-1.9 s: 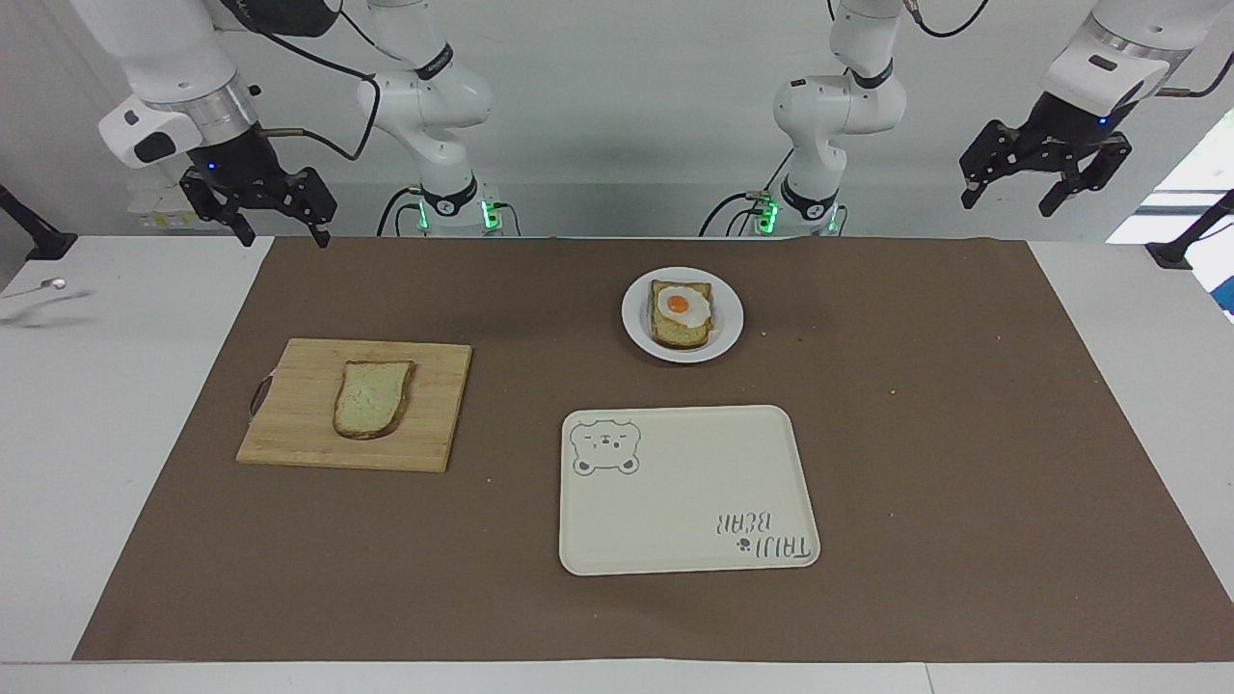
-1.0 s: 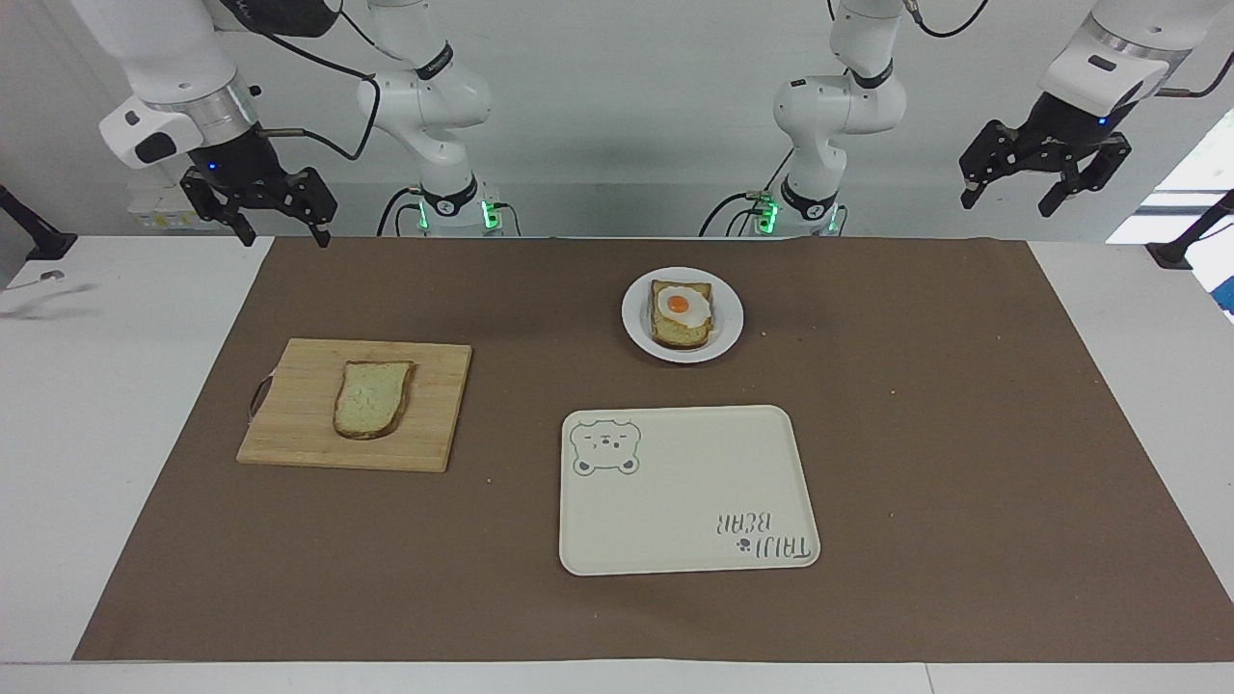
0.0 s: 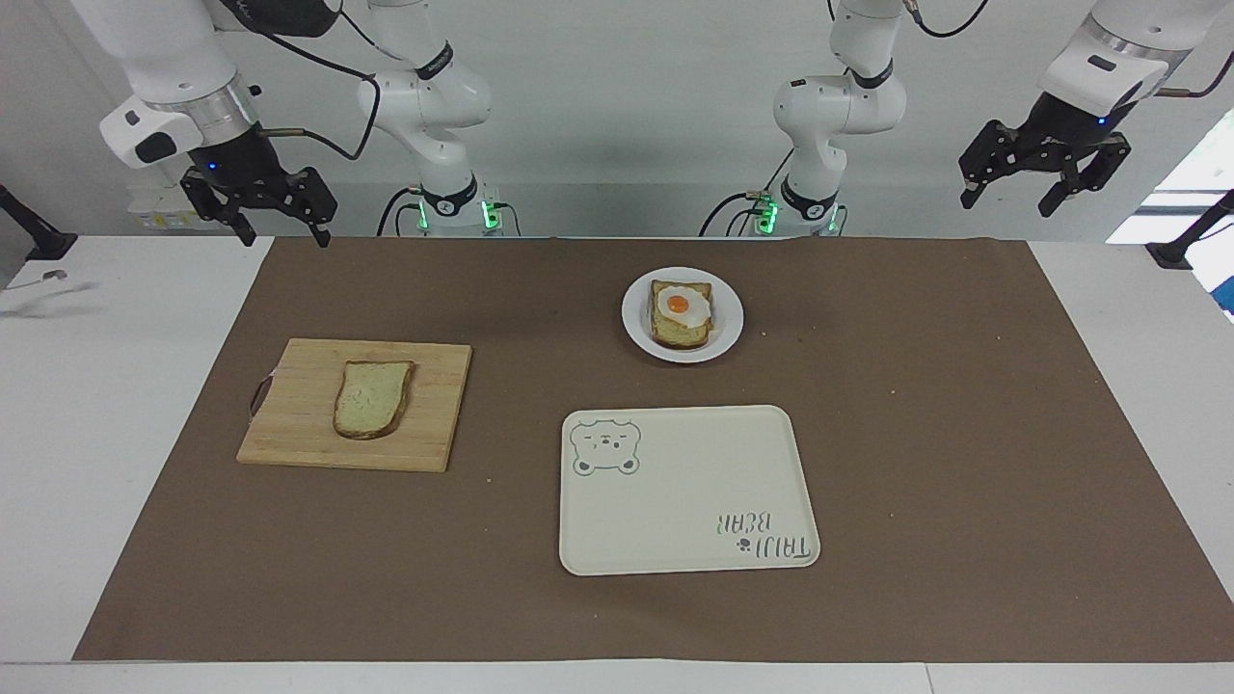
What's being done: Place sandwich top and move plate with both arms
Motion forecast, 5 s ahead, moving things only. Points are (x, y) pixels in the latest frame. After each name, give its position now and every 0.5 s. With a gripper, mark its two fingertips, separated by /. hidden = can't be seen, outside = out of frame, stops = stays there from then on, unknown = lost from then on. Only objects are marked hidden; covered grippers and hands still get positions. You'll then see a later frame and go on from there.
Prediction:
robot's right gripper: (253, 241)/(322, 242) (253, 241)/(323, 242) (255, 239)/(323, 240) (253, 235)/(321, 237) (251, 244)/(318, 246) (266, 303)/(330, 304) (282, 362)/(342, 362) (298, 378)/(352, 376) (313, 391)/(365, 388) (327, 396)/(376, 392) (326, 398)/(372, 393)

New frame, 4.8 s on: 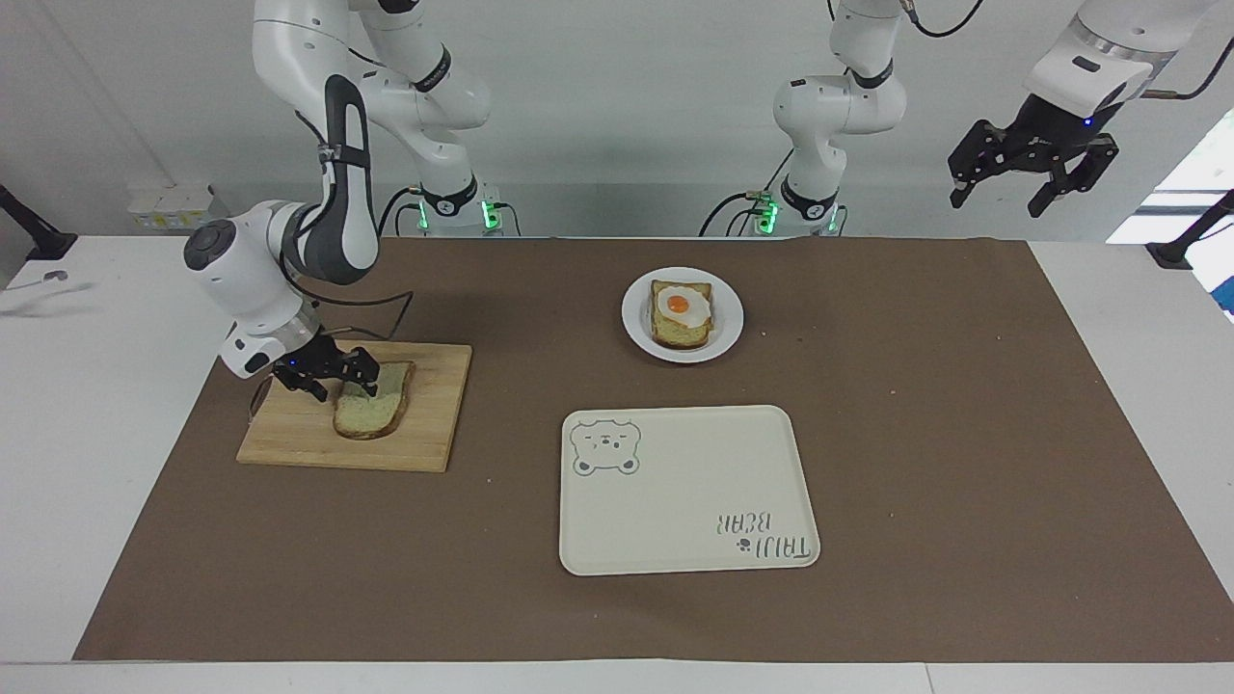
plain bread slice: (372, 397) (372, 397) (372, 397) (372, 397) (374, 399) (376, 384) (378, 344) (415, 318) (495, 316) (551, 314) (625, 305)
robot's right gripper: (325, 398)/(372, 393) (333, 399)/(376, 394) (344, 401)/(363, 398) (348, 401)/(356, 400) (350, 400)/(354, 399) (350, 386)/(355, 385) (345, 349)/(351, 348) (386, 325)/(391, 323) (470, 319)/(475, 318) (520, 319)/(525, 318) (615, 312)/(620, 311)

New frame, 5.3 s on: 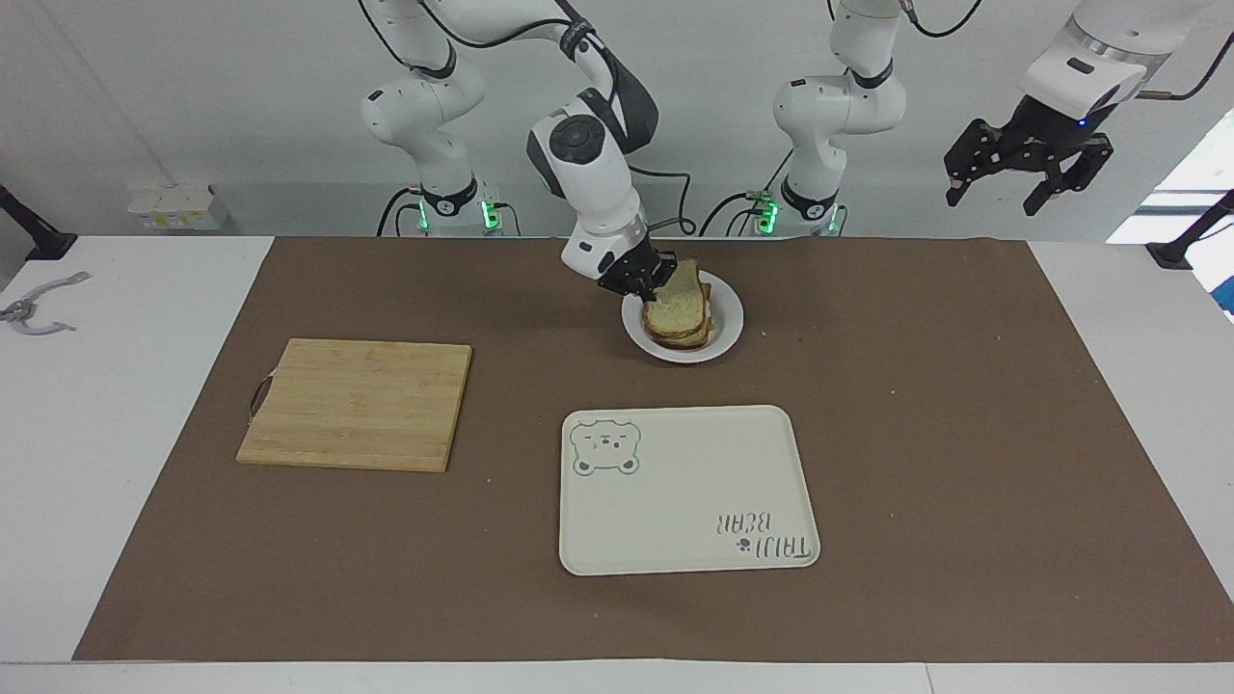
robot's left gripper: (955, 200)/(1027, 208) (955, 200)/(1027, 208) (955, 200)/(1027, 208) (955, 200)/(1027, 207) (955, 200)/(1027, 208) (955, 200)/(1027, 207) (955, 200)/(1027, 207) (955, 200)/(1027, 207) (955, 200)/(1027, 207) (935, 195)/(1004, 206) (860, 252)/(913, 266)
robot's right gripper: (649, 301)/(654, 300) (666, 306)/(670, 305) (665, 307)/(670, 306) (664, 309)/(668, 308) (658, 312)/(674, 309) (639, 319)/(688, 311) (608, 322)/(660, 316) (567, 315)/(621, 310) (489, 296)/(545, 286) (410, 282)/(466, 272) (341, 281)/(397, 270)

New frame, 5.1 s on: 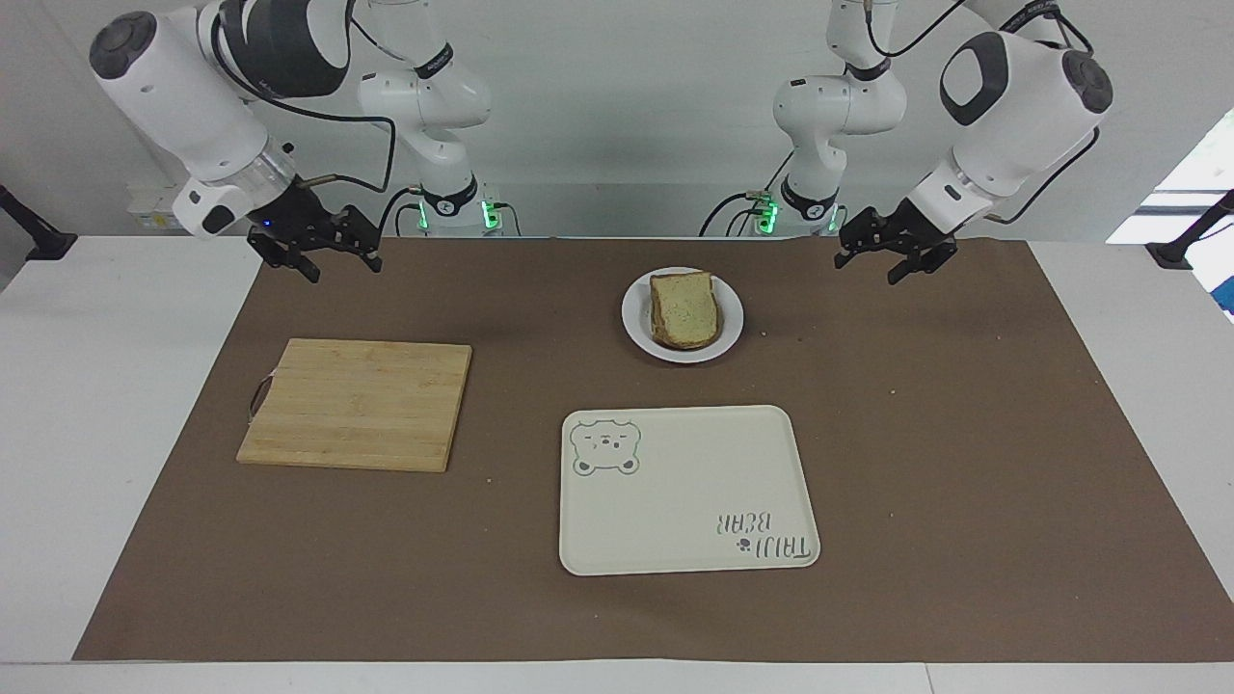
plain bread slice: (684, 308) (684, 308) (684, 308) (684, 308) (684, 308) (684, 308) (684, 308) (684, 308) (686, 304) (698, 315) (722, 346)
white round plate: (683, 314) (683, 314) (683, 314) (683, 314) (683, 314) (683, 314) (683, 314) (683, 314) (680, 312) (690, 322) (714, 351)
toast with fried egg: (681, 314) (681, 314) (681, 314) (681, 314) (681, 314) (681, 314) (681, 314) (681, 314) (679, 310) (690, 320) (714, 350)
robot's left gripper: (840, 264)/(889, 279) (786, 281)/(825, 298) (758, 290)/(788, 311) (745, 290)/(767, 311) (736, 300)/(752, 321) (734, 298)/(746, 318) (730, 297)/(741, 315) (722, 300)/(730, 315) (724, 309)/(725, 310) (735, 318)/(736, 319) (765, 349)/(765, 351)
robot's right gripper: (319, 277)/(376, 268) (269, 264)/(337, 261) (262, 267)/(332, 266) (261, 268)/(331, 267) (250, 235)/(322, 235) (257, 230)/(331, 229) (256, 226)/(330, 226) (253, 211)/(327, 211) stops

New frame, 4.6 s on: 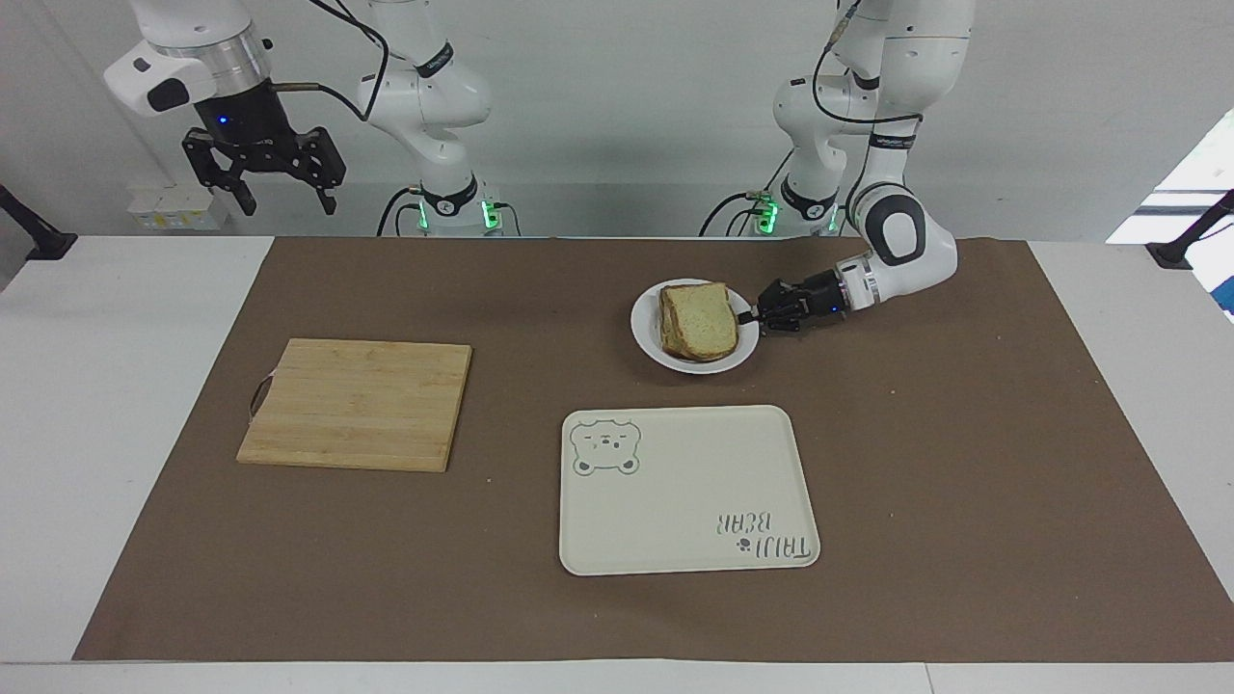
plain bread slice: (702, 320) (729, 355) (726, 403) (717, 447) (700, 473) (694, 480) stops
white round plate: (694, 326) (721, 361) (720, 410) (711, 454) (695, 480) stops
toast with fried egg: (694, 324) (721, 359) (719, 408) (709, 453) (693, 478) stops
robot's left gripper: (741, 324)/(742, 325) (774, 362)/(774, 363) (780, 401)/(781, 402) (755, 444)/(756, 445) (756, 473)/(757, 474) (739, 466)/(750, 475) (762, 451)/(797, 474) (840, 396)/(902, 422) (953, 314)/(1035, 330) (997, 236)/(1077, 247) (979, 205)/(1051, 217)
robot's right gripper: (253, 210)/(328, 210) (253, 210)/(328, 210) (255, 209)/(329, 209) (255, 208)/(329, 207) (256, 210)/(331, 207) (256, 210)/(331, 207) (256, 210)/(331, 207) (255, 210)/(330, 207) (255, 218)/(330, 215) (263, 234)/(336, 231) (263, 233)/(336, 231)

